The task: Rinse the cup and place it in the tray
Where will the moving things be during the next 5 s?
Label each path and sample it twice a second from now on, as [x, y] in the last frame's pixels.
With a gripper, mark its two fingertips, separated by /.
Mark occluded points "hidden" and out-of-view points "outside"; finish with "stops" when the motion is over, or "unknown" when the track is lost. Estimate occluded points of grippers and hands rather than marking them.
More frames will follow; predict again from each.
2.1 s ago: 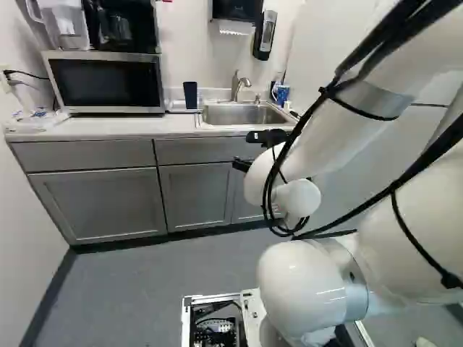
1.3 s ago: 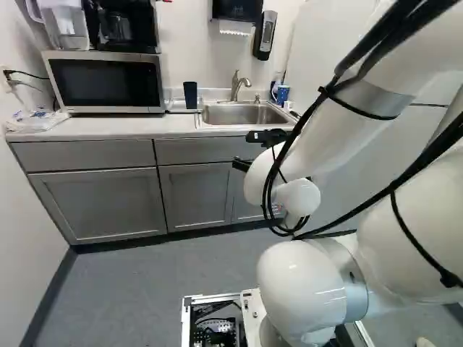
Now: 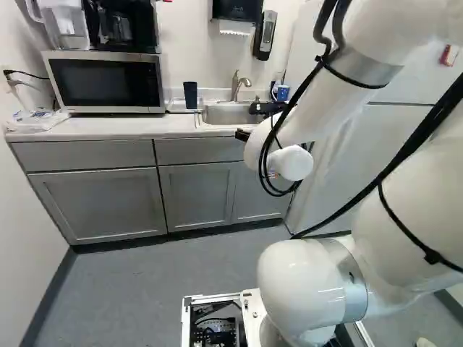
black robot gripper: [238, 131]/[275, 129] [237, 121]/[274, 119] [237, 113]/[274, 111] [237, 106]/[274, 105] [237, 99]/[273, 98] [237, 92]/[273, 91] [237, 85]/[274, 84] [237, 77]/[274, 77] [237, 71]/[274, 70] [237, 67]/[274, 67] [237, 66]/[274, 66]

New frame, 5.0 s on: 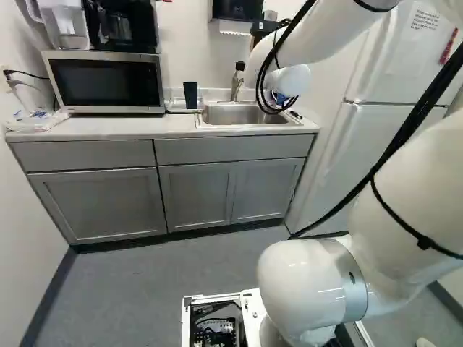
dark blue cup: [190, 95] [185, 96] [180, 97] [181, 99] [192, 101] [203, 102] stops

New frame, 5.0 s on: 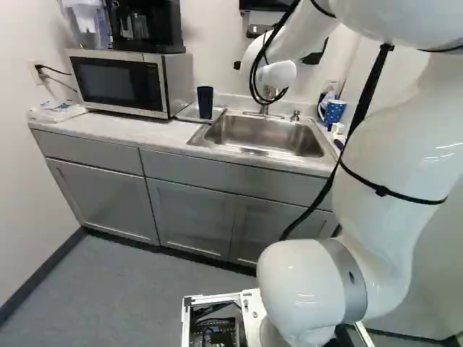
black robot gripper: [236, 65]/[268, 66] [236, 72]/[266, 73] [236, 77]/[265, 78] [238, 78]/[266, 79] [239, 73]/[267, 74] [240, 72]/[268, 73] [241, 71]/[270, 72] [242, 71]/[271, 72] [248, 75]/[278, 76] [255, 81]/[286, 82] [259, 95]/[292, 96]

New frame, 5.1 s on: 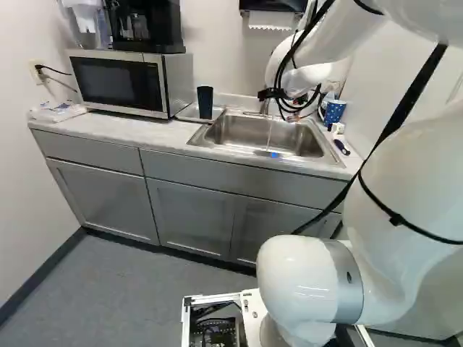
black robot gripper: [260, 98]/[294, 99] [260, 111]/[296, 111] [260, 111]/[295, 111] [255, 111]/[291, 112] [244, 112]/[280, 112] [232, 110]/[268, 111] [222, 107]/[256, 109] [215, 102]/[247, 103] [209, 96]/[238, 98] [197, 97]/[226, 100] [195, 99]/[223, 101]

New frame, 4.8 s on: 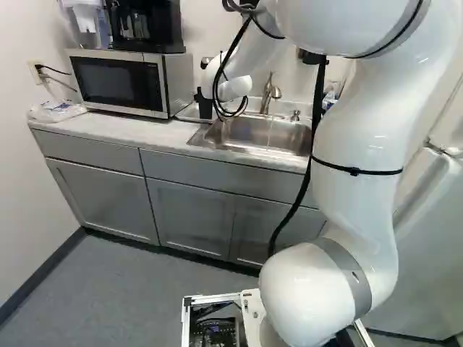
black robot gripper: [195, 98]/[224, 100] [194, 100]/[221, 102] [192, 102]/[219, 105] [191, 104]/[217, 107] [191, 103]/[215, 105] [198, 102]/[213, 104] [201, 98]/[216, 99] [209, 93]/[224, 95] [218, 93]/[234, 95] [228, 97]/[244, 98] [237, 105]/[253, 107]

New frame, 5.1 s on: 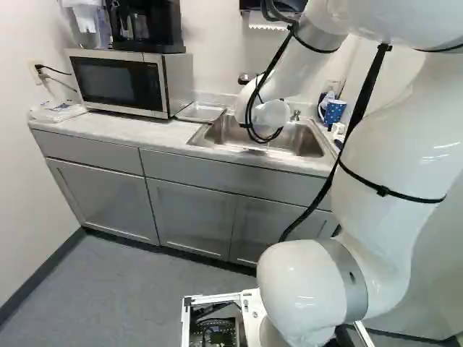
black robot gripper: [239, 107]/[255, 108] [243, 112]/[259, 113] [249, 113]/[265, 115] [258, 115]/[274, 116] [265, 116]/[281, 117] stops

